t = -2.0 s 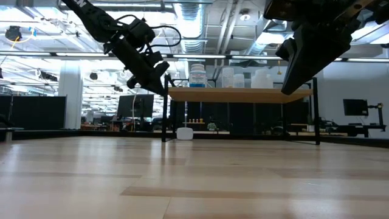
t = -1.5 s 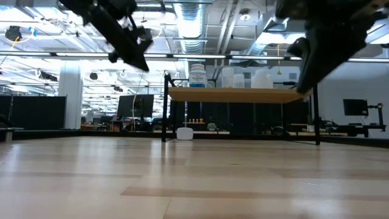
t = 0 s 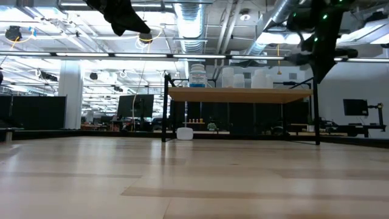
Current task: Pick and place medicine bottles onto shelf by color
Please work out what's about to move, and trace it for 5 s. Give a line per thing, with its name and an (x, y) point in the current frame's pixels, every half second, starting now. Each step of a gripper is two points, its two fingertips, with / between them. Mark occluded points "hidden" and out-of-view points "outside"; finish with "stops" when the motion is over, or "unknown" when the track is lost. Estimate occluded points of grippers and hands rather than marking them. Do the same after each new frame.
wooden shelf with black frame: (238, 99) (229, 99) (221, 99) (203, 98) (189, 98) stops
white melatonin bottle: (198, 77) (190, 76) (182, 75) (165, 76) (151, 76) (151, 76) hidden hidden hidden (151, 76) (151, 76)
clear plastic bottle: (228, 78) (219, 78) (211, 77) (193, 77) (177, 77) (177, 77) hidden hidden hidden (176, 77) (176, 77)
tall white plastic bottle: (261, 79) (252, 79) (243, 78) (225, 78) (209, 78) stops
robot's left gripper: (149, 31)/(149, 31) (149, 32)/(149, 32) (148, 33)/(148, 33) (146, 36)/(146, 36) (146, 36)/(146, 36) (150, 53)/(150, 53) (184, 104)/(184, 104) (190, 106)/(197, 113) (166, 83)/(171, 90) (110, 53)/(111, 53) (104, 79)/(104, 79)
robot's right gripper: (316, 82)/(317, 82) (300, 87)/(300, 87) (286, 95)/(286, 95) (267, 88)/(267, 88) (255, 91)/(255, 91) (269, 61)/(269, 61) (281, 39)/(282, 39) (288, 46)/(288, 47) (289, 45)/(290, 45) (272, 61)/(273, 61) (274, 85)/(274, 85)

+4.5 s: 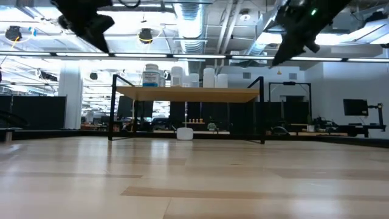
wooden shelf with black frame: (189, 98) (189, 98) (189, 98) (189, 98) (188, 97) (188, 96) (188, 95) (188, 93) (189, 91) (189, 87) (190, 83)
white melatonin bottle: (151, 76) (151, 76) (151, 76) (151, 76) (150, 75) (149, 74) (147, 72) (145, 69) (144, 64) (140, 56) (135, 47)
clear plastic bottle: (176, 77) (176, 77) (176, 77) (176, 77) (175, 76) (175, 75) (174, 72) (173, 69) (175, 63) (174, 55) (174, 47)
tall white plastic bottle: (209, 78) (209, 78) (209, 78) (208, 78) (208, 77) (208, 75) (209, 73) (209, 70) (213, 65) (217, 58) (221, 50)
robot's left gripper: (108, 53)/(108, 53) (105, 80)/(105, 80) (111, 87)/(111, 87) (113, 88)/(113, 88) (113, 88)/(113, 88) (112, 87)/(112, 87) (105, 78)/(105, 78) (100, 76)/(100, 76) (97, 71)/(97, 71) (88, 65)/(88, 65) (77, 53)/(77, 53)
robot's right gripper: (272, 63)/(273, 63) (273, 85)/(273, 85) (267, 94)/(267, 94) (256, 99)/(257, 99) (261, 100)/(261, 100) (263, 101)/(263, 101) (267, 102)/(268, 102) (271, 101)/(271, 101) (283, 103)/(283, 103) (295, 96)/(296, 96) (309, 93)/(309, 93)

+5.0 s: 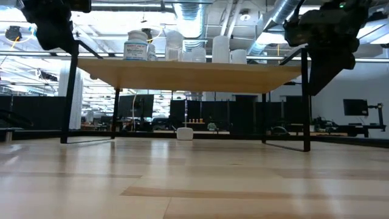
white bottle with blue label: (185, 134) (185, 134) (185, 134) (185, 134) (185, 134) (185, 134) (185, 134) (185, 134) (185, 134) (185, 131) (176, 131)
robot's left gripper: (77, 53)/(77, 53) (67, 59)/(67, 59) (52, 69)/(52, 69) (98, 11)/(98, 11) (152, 33)/(152, 33) (170, 70)/(170, 70) (177, 73)/(177, 73) (173, 89)/(178, 84) (181, 107)/(187, 102) (182, 123)/(194, 118) (171, 133)/(185, 130)
robot's right gripper: (309, 93)/(309, 93) (311, 93)/(311, 93) (330, 98)/(331, 98) (309, 42)/(309, 42) (263, 41)/(264, 41) (237, 73)/(237, 73) (209, 86)/(209, 86) (198, 92)/(201, 94) (215, 83)/(218, 86) (228, 55)/(231, 57) (236, 48)/(238, 50)

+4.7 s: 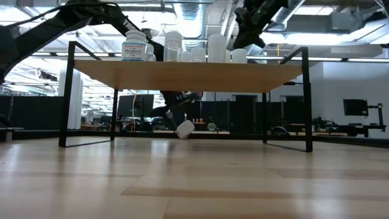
white bottle with blue label: (185, 130) (171, 131) (160, 133) hidden (175, 21) (166, 11) hidden hidden hidden (83, 3) (64, 18)
robot's left gripper: (178, 130)/(191, 125) (163, 134)/(177, 132) (156, 145)/(169, 145) (172, 112)/(181, 110) (188, 46)/(191, 39) (178, 11)/outside outside outside outside outside (103, 14)/outside
robot's right gripper: (232, 48)/(234, 51) (238, 49)/(240, 51) (240, 50)/(243, 53) (242, 51)/(244, 53) (239, 49)/(241, 52) (234, 46)/(236, 48) (235, 45)/(236, 47) outside outside outside outside

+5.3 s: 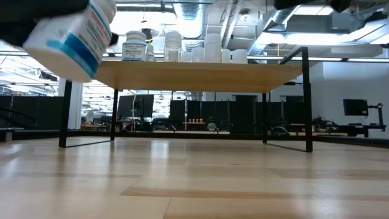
white bottle with blue label: (73, 35) (112, 74) (130, 90) (137, 107) (143, 108) (138, 129) (131, 142) (133, 142) (135, 142) stops
robot's left gripper: (112, 36)/(86, 7) (141, 71)/(132, 57) (154, 85)/(151, 77) (160, 102)/(157, 97) (168, 102)/(166, 99) (175, 92)/(173, 85) (175, 70)/(172, 54) (106, 125)/(92, 119) (99, 128)/(87, 124) (108, 117)/(91, 107) (100, 122)/(95, 122)
robot's right gripper: outside/(275, 5) (258, 11)/(260, 20) (233, 54)/(237, 61) (198, 66)/(203, 73) (191, 76)/(196, 82) (192, 77)/(197, 84) (194, 79)/(199, 85) (195, 79)/(199, 86) (197, 89)/(201, 96) (172, 121)/(177, 125) (161, 92)/(166, 98)

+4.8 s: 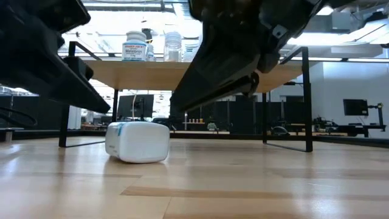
white bottle with blue label: (137, 142) (137, 142) (137, 142) (142, 143) (146, 143) (146, 143) (145, 137) (155, 118) (151, 118) (111, 134) (87, 143)
robot's left gripper: (104, 110)/(93, 105) (102, 132)/(98, 133) (103, 140)/(97, 140) (102, 126)/(90, 121) (106, 134)/(98, 132) (105, 133)/(94, 130) (106, 122)/(91, 115) (133, 78)/(120, 64) (140, 65)/(127, 50) (141, 68)/(128, 55) (37, 97)/(12, 88)
robot's right gripper: (172, 106)/(177, 110) (155, 89)/(160, 96) (154, 89)/(160, 95) (166, 104)/(171, 108) (167, 105)/(172, 109) (179, 120)/(183, 123) (183, 124)/(188, 127) (191, 131)/(194, 134) (187, 131)/(191, 133) (185, 130)/(190, 133) (146, 83)/(151, 90)

